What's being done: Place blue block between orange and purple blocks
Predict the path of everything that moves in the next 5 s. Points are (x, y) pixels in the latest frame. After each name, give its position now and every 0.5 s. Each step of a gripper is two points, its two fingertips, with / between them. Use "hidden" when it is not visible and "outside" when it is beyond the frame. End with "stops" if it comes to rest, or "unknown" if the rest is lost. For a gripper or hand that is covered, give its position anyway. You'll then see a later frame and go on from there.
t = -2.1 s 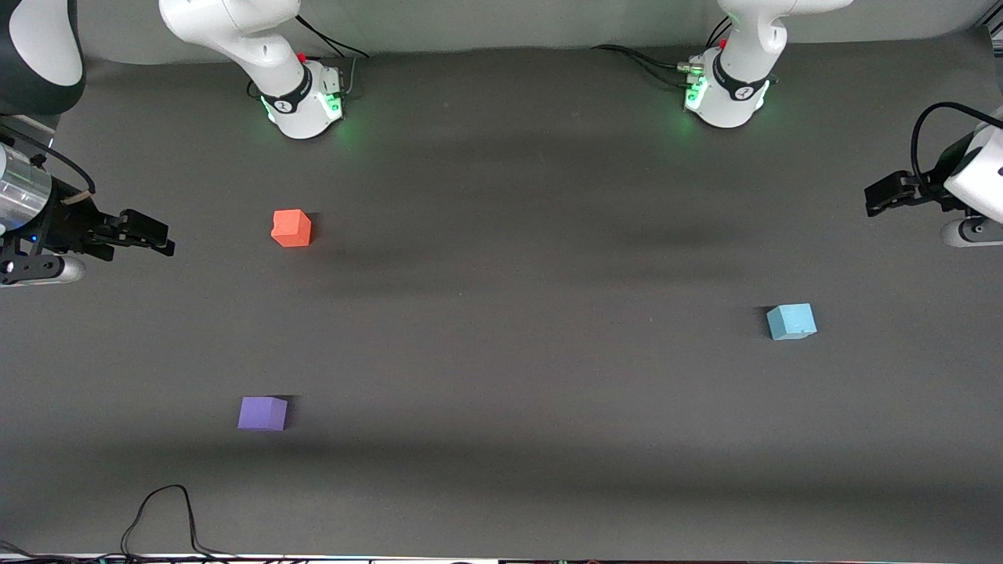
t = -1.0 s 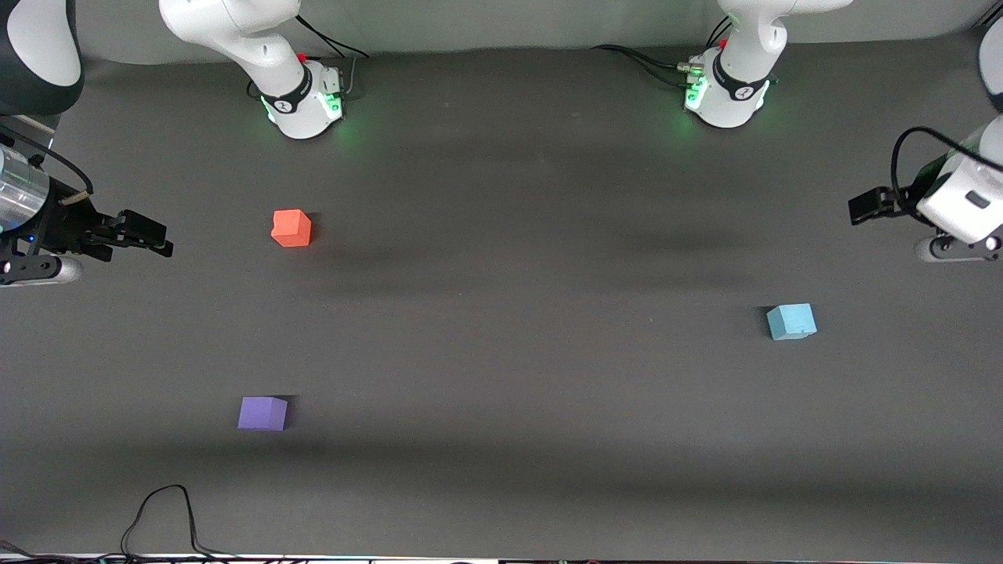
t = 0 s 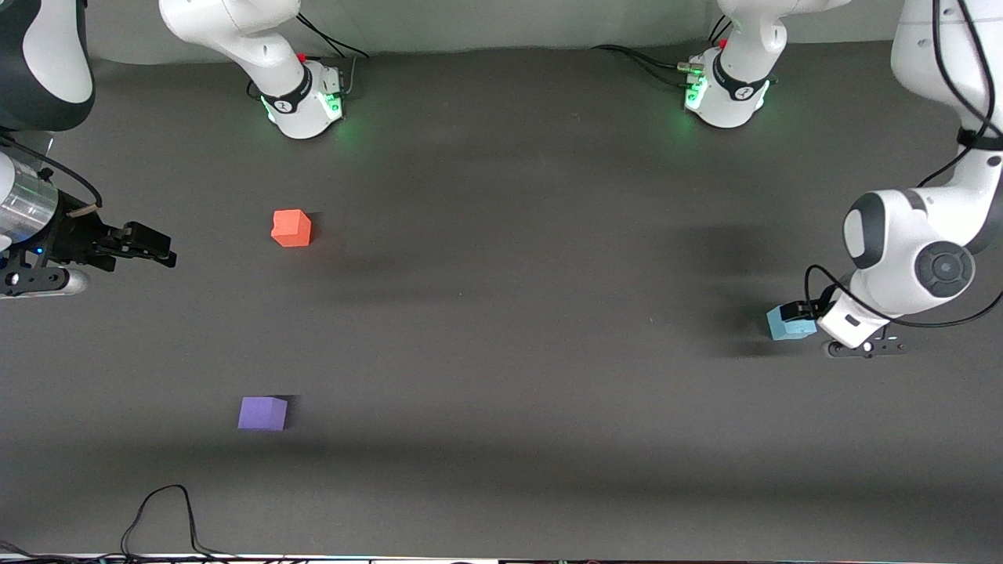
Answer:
light blue block: (791, 321) (791, 321) (791, 321) (812, 306) (856, 251) (857, 190) (719, 204) hidden hidden hidden hidden
robot's left gripper: (788, 318)/(833, 315) (781, 327)/(825, 325) (780, 328)/(821, 325) (792, 324)/(819, 322) (858, 244)/(891, 241) (860, 198)/(896, 195) (677, 212)/(711, 205) (537, 245)/(567, 237) (495, 283)/(520, 276) (494, 288)/(518, 283) (501, 295)/(542, 285)
robot's right gripper: (117, 265)/(172, 262) (116, 266)/(172, 262) (117, 269)/(173, 265) (120, 272)/(176, 268) (122, 272)/(178, 268) (124, 272)/(179, 268) (125, 272)/(180, 269) (126, 274)/(181, 271) (133, 280)/(187, 276) (133, 281)/(188, 277) (144, 281)/(199, 276)

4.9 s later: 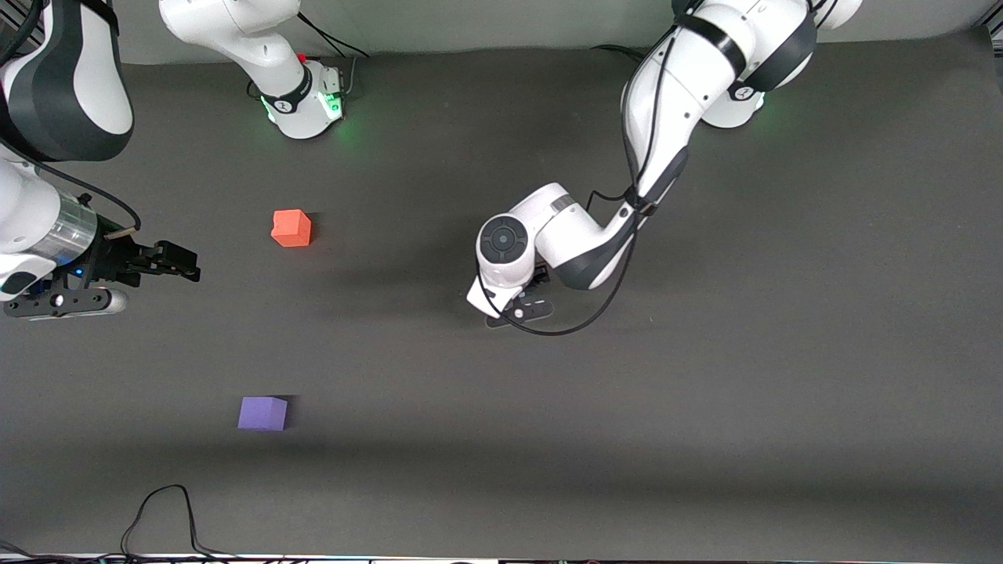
light blue block: hidden (506, 282) (506, 282) hidden hidden hidden hidden hidden (405, 322) (304, 341) (282, 332)
robot's left gripper: (492, 292)/(529, 283) (591, 292)/(644, 279) (779, 273)/(841, 265) (869, 245)/(936, 237) (868, 233)/(934, 223) (863, 224)/(927, 215) stops
robot's right gripper: (141, 281)/(195, 276) (186, 284)/(241, 274) (326, 289)/(375, 268) (447, 305)/(492, 286) (493, 299)/(532, 282) (489, 297)/(526, 280) (488, 291)/(520, 275) (482, 290)/(506, 281) (385, 322)/(415, 321) (281, 344)/(311, 342) (270, 332)/(295, 329)

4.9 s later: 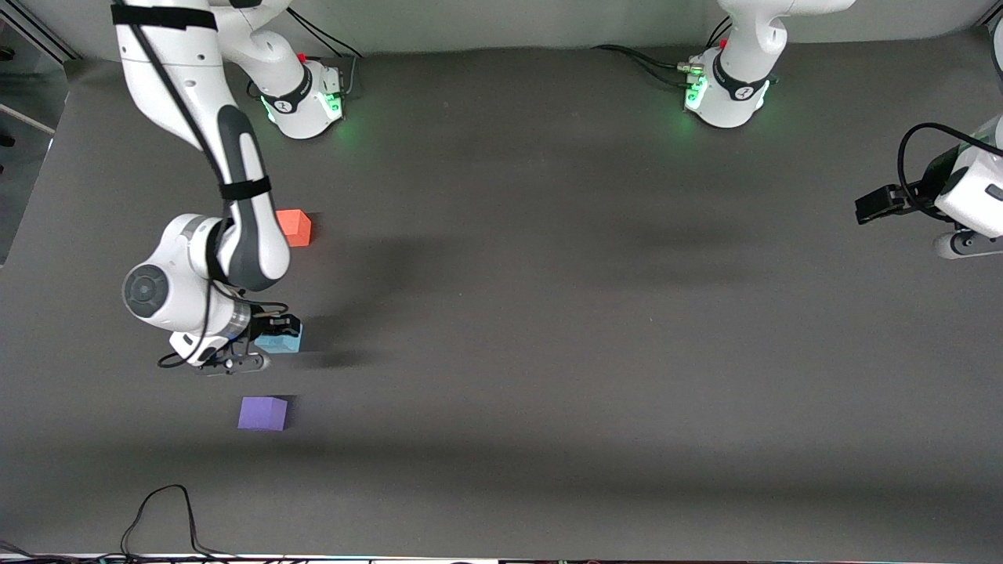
robot's right gripper: (268, 335)/(294, 332) (281, 325)/(305, 322) (280, 325)/(304, 322) (273, 322)/(297, 320) (262, 319)/(300, 315) (216, 325)/(258, 318) (139, 317)/(186, 311) (99, 293)/(147, 293) (107, 276)/(155, 285) (111, 247)/(160, 251) (122, 218)/(171, 220)

